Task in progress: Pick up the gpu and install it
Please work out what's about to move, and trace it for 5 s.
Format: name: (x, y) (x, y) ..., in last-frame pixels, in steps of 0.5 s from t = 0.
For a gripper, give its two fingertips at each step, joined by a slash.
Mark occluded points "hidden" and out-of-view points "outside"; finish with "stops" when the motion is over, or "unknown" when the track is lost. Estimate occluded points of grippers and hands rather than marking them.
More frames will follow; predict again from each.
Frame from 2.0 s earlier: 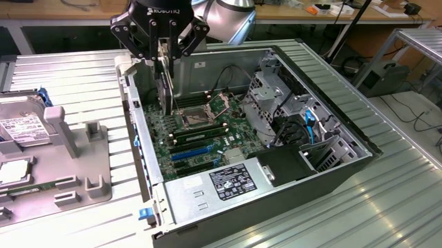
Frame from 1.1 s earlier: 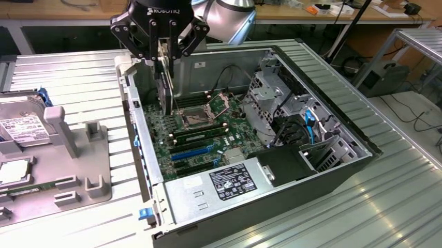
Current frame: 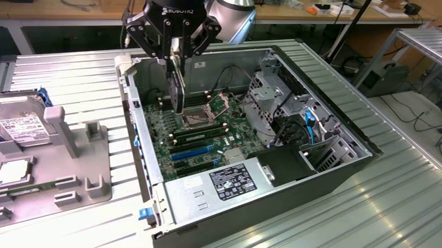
graphics card: (177, 77) (187, 76) (196, 75) (204, 74) (210, 74) stops
gripper: (180, 72)/(170, 73) (190, 71)/(181, 71) (197, 70)/(187, 71) (205, 69)/(196, 70) (213, 68)/(204, 69) stops

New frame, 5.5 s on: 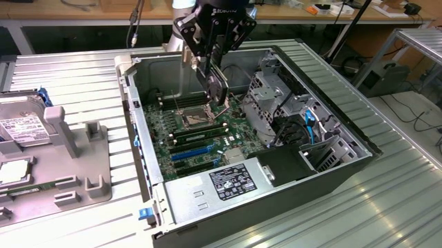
graphics card: (209, 72) (208, 72) (207, 72) (205, 71) (204, 71) (202, 71) (201, 71) (199, 71) (198, 71) stops

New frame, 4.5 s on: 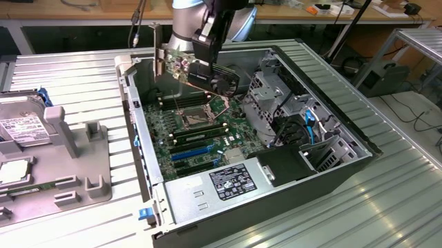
graphics card: (197, 71) (195, 72) (194, 73) (194, 74) (194, 75) (193, 76) (193, 77) (193, 78) stops

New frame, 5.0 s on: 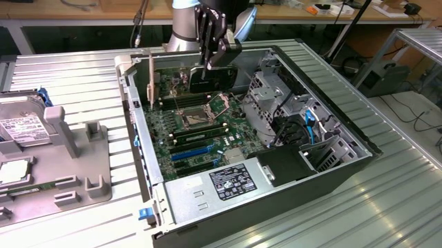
graphics card: (193, 81) (193, 82) (193, 83) (193, 85) (193, 86) (193, 87) (193, 89) (193, 90) stops
gripper: (204, 70)/(207, 76) (204, 71)/(207, 77) (204, 72)/(207, 78) (204, 73)/(207, 79) (203, 75)/(207, 81) (203, 76)/(206, 82) (203, 78)/(206, 84) (203, 79)/(206, 85) stops

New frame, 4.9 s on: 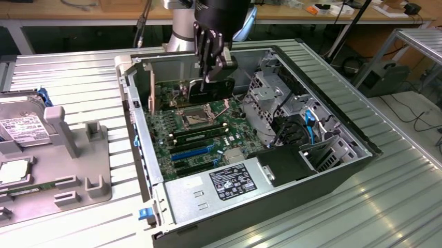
graphics card: (192, 93) (192, 94) (192, 95) (192, 96) (191, 97) (191, 98) (191, 99) (191, 101) (191, 102) stops
gripper: (202, 81)/(205, 87) (202, 83)/(205, 88) (202, 84)/(205, 89) (202, 85)/(205, 91) (202, 86)/(205, 92) (202, 87)/(205, 93) (201, 88)/(204, 94) (201, 89)/(204, 95) (201, 90)/(204, 96) stops

